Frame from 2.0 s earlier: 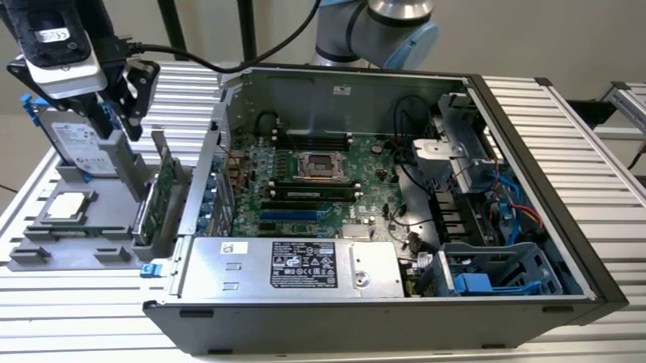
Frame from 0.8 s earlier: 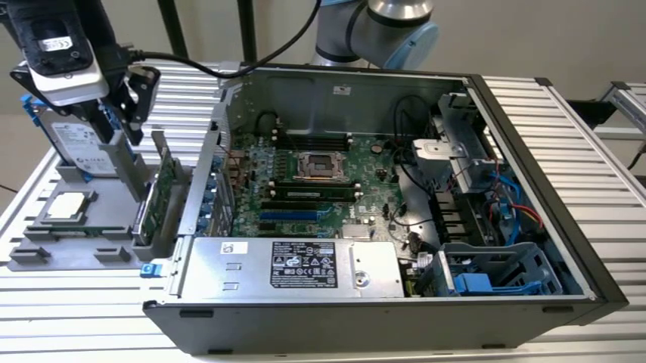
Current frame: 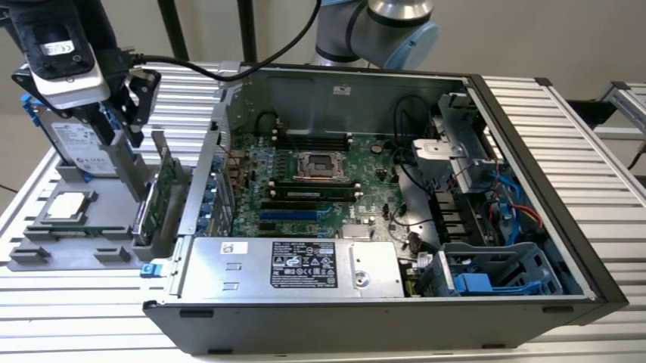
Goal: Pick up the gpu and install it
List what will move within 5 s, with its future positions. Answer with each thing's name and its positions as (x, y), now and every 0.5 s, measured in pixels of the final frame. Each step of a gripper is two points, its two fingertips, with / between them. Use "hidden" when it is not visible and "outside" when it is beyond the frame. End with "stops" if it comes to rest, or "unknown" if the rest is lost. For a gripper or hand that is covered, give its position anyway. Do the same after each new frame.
gripper: (155, 137)/(81, 132) (155, 137)/(81, 132) (156, 140)/(82, 135) (157, 144)/(84, 139) (158, 147)/(86, 142) (159, 149)/(88, 145) (161, 151)/(90, 147) (161, 153)/(91, 149) (162, 155)/(92, 150) stops

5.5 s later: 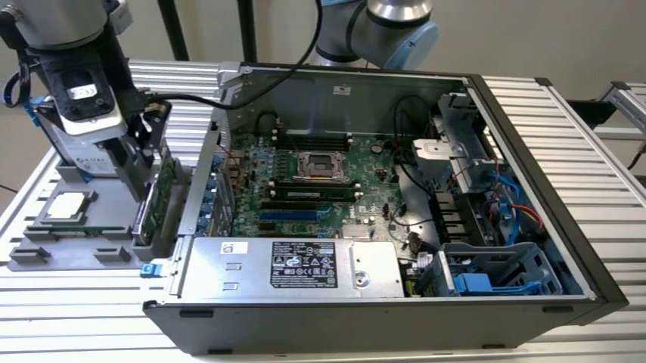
gripper: (165, 160)/(96, 155) (166, 162)/(97, 158) (167, 165)/(99, 161) (168, 169)/(101, 165) (169, 172)/(103, 168) (170, 176)/(105, 172) (172, 179)/(107, 175) (173, 182)/(109, 178) (174, 184)/(110, 181) (174, 187)/(111, 184) (175, 190)/(112, 187)

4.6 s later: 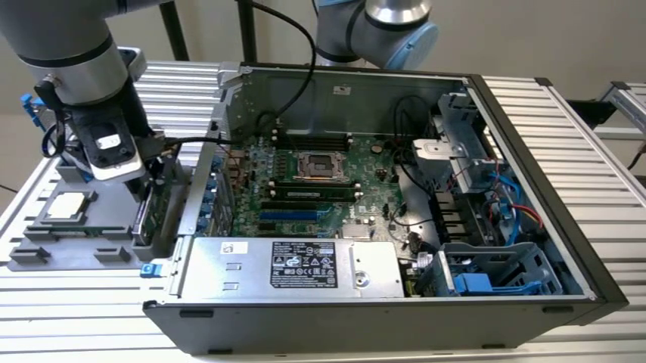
gripper: (174, 188)/(112, 184) (175, 191)/(113, 187) (176, 193)/(114, 190) (176, 195)/(115, 191) (176, 195)/(115, 192) (176, 195)/(115, 192) (154, 198)/(142, 197) (149, 199)/(149, 199) stops

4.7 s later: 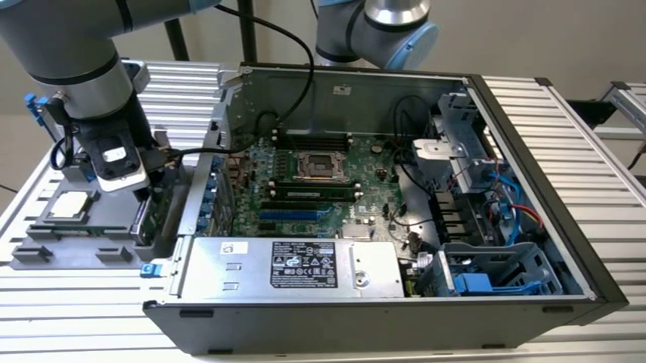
green graphics card: (154, 199) (154, 199) (154, 197) (151, 193) (150, 189) (147, 185) (145, 181) (142, 176) (140, 172) (138, 167) (136, 163)
gripper: (149, 199)/(149, 199) (149, 199)/(149, 199) (148, 196)/(148, 196) (145, 191)/(145, 191) (143, 186)/(143, 186) (141, 182)/(141, 182) (138, 177)/(138, 177) (136, 172)/(136, 172) (134, 168)/(134, 168) (132, 163)/(132, 163) (129, 158)/(129, 158)

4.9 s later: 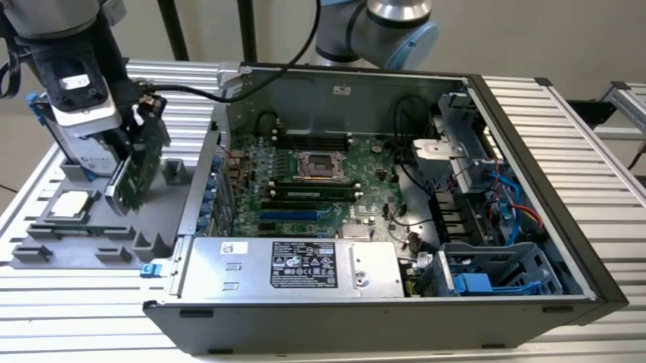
green graphics card: (136, 163) (135, 160) (133, 156) (132, 153) (130, 150) (129, 148) (128, 145) (126, 143) (125, 140) (124, 137) (122, 134)
gripper: (130, 159)/(130, 159) (128, 154)/(128, 154) (126, 150)/(126, 150) (124, 147)/(124, 147) (123, 144)/(123, 144) (122, 142)/(122, 142) (121, 140)/(121, 140) (119, 137)/(119, 137) (118, 135)/(118, 135) (117, 132)/(117, 132) (115, 128)/(115, 128)

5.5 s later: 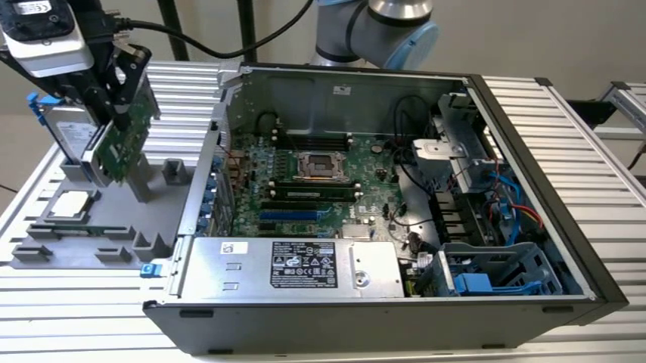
green graphics card: (121, 131) (120, 128) (118, 126) (117, 123) (116, 122) (116, 120) (115, 119) (115, 118) (114, 117) stops
gripper: (113, 125)/(113, 125) (112, 122)/(112, 122) (111, 119)/(111, 119) (110, 116)/(110, 116) (108, 114)/(108, 114) (108, 112)/(108, 112) (107, 111)/(107, 111) (107, 111)/(107, 111) (106, 109)/(106, 109) (105, 107)/(105, 107) (103, 103)/(103, 103)

